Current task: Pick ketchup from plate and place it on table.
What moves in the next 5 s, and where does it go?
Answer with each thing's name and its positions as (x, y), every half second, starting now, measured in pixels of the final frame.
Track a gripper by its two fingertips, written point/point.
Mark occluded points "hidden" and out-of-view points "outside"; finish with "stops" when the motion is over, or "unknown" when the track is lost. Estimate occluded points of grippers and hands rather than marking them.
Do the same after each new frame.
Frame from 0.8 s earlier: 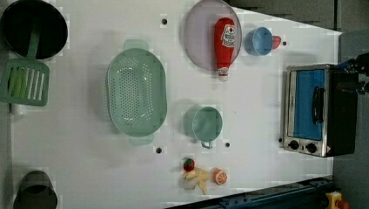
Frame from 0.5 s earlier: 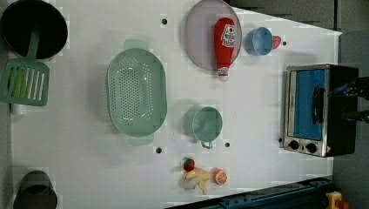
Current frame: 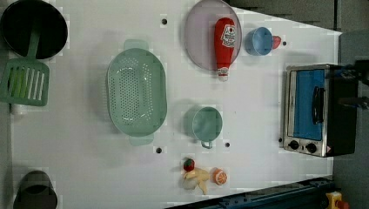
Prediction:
red ketchup bottle: (225, 47) (225, 47) (225, 47) (225, 47) (225, 47) (223, 41) (227, 44) (277, 50) (318, 61) (287, 91) (258, 105)
black robot gripper: (326, 74)/(338, 101) (278, 73)/(295, 89) (244, 67)/(264, 76) (227, 59)/(247, 63) (210, 58)/(230, 61) (210, 49)/(225, 52) (215, 50)/(229, 52) (261, 54)/(274, 57) (298, 63)/(311, 66) (270, 92)/(285, 96) (248, 104)/(263, 114)

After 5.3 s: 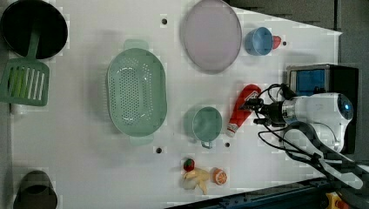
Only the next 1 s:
black robot gripper: (239, 108)/(254, 121) (258, 97)/(274, 112) (329, 62)/(338, 87)

